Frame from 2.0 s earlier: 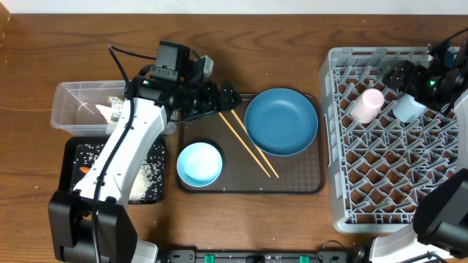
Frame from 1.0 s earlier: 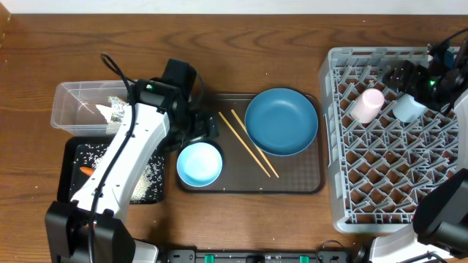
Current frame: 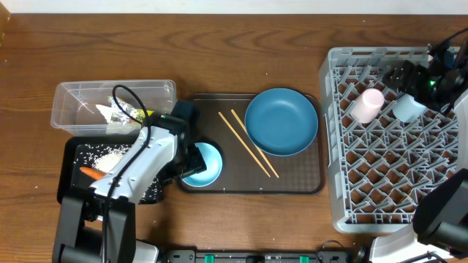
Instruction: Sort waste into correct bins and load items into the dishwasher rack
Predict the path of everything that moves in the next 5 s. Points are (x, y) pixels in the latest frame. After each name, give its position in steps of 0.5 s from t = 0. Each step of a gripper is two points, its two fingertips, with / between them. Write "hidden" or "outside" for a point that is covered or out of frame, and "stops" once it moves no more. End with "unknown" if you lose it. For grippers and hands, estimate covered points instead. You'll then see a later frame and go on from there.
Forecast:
small light blue bowl: (200, 164) (203, 160) (206, 155) (213, 150) (225, 152) (229, 152) (233, 154) (236, 157) (237, 160) (240, 160) (263, 139)
robot's left gripper: (171, 182)/(195, 172) (181, 179)/(187, 176) (185, 173)/(186, 173) (191, 160)/(192, 160) (204, 164)/(205, 163) (206, 160)/(207, 160) (210, 161)/(211, 161) (216, 165)/(217, 165) (217, 169)/(217, 169) (212, 171)/(224, 167) (202, 150)/(226, 140)
robot's right gripper: (385, 77)/(414, 92) (385, 77)/(414, 92) (385, 77)/(414, 92) (385, 77)/(414, 92) (385, 77)/(414, 92) (370, 86)/(386, 100) (314, 103)/(331, 101) (256, 139)/(274, 125) (248, 150)/(262, 139) (255, 144)/(255, 144) (280, 125)/(280, 125)

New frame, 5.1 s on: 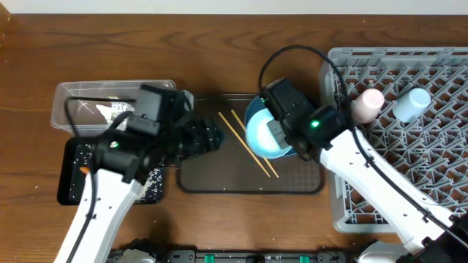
small light blue bowl: (269, 134) hidden (452, 118) hidden (453, 162) (445, 158) (436, 155) (431, 155) hidden hidden hidden
robot's right gripper: (294, 118)/(294, 118) (384, 99)/(384, 99) outside outside outside (461, 152)/(461, 152) (450, 148)/(450, 148) (441, 140)/(441, 140) (431, 139)/(431, 139) (417, 143)/(421, 141) (381, 152)/(400, 139)

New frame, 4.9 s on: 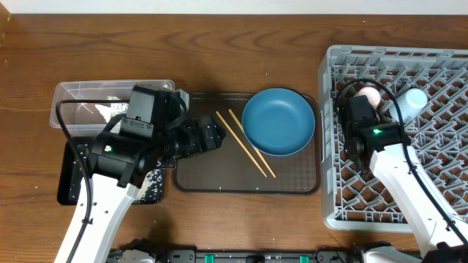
small light blue bowl: hidden hidden (406, 169) (405, 169) (403, 169) (396, 166) (396, 166) (394, 168) stops
robot's right gripper: (389, 151)/(405, 140) (365, 149)/(389, 135) (398, 133)/(421, 135) (423, 156)/(423, 156) (397, 160)/(403, 165) (380, 147)/(395, 157) (372, 146)/(390, 159) (365, 145)/(386, 159) (337, 132)/(362, 136) (337, 140)/(348, 141) (329, 141)/(339, 142)

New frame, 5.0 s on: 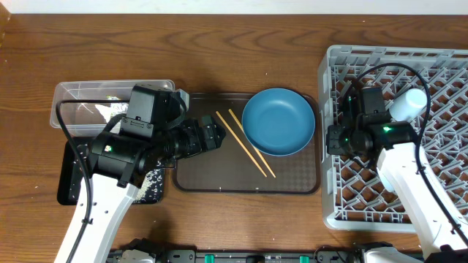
small light blue bowl: (392, 169) hidden hidden hidden (401, 168) hidden (401, 168) hidden hidden (401, 168) (401, 168)
robot's right gripper: (329, 141)/(339, 142) (329, 149)/(332, 149) (334, 151)/(337, 151) (339, 149)/(352, 150) (335, 123)/(362, 123) (286, 103)/(320, 98) (284, 101)/(313, 95) (279, 90)/(313, 76) (284, 98)/(305, 88) (293, 103)/(308, 97) (301, 109)/(305, 108)

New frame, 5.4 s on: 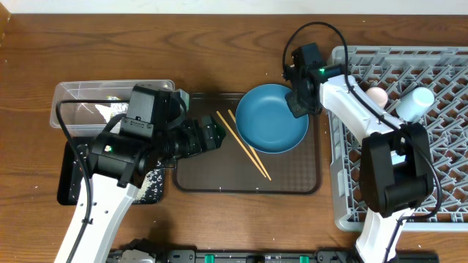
dark blue plate: (272, 118) (292, 99) (368, 69) hidden hidden hidden hidden hidden hidden hidden (441, 144)
robot's right gripper: (302, 105)/(302, 105) (338, 79)/(338, 79) outside outside outside outside outside outside outside outside (436, 107)/(463, 90)

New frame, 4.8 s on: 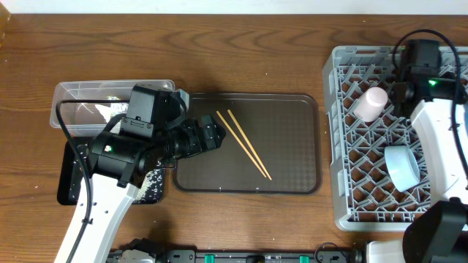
dark blue plate: (457, 133) (425, 156) (429, 160) stops
wooden chopstick: (241, 144) (241, 144) (241, 144) (241, 144) (241, 144) (241, 144) (242, 143) (243, 143) (247, 143) (265, 143) (269, 143)
wooden chopstick: (249, 145) (249, 145) (249, 145) (249, 145) (249, 145) (249, 145) (249, 145) (249, 145) (250, 145) (270, 145) (273, 145)
robot's right gripper: (455, 106)/(467, 99) (410, 101)/(448, 78) (378, 94)/(424, 87) (309, 98)/(343, 93) (253, 119)/(283, 113) (240, 132)/(266, 128) (238, 143)/(259, 138) (242, 146)/(250, 143) (247, 146)/(252, 145) (271, 146)/(273, 146) (266, 149)/(281, 145)

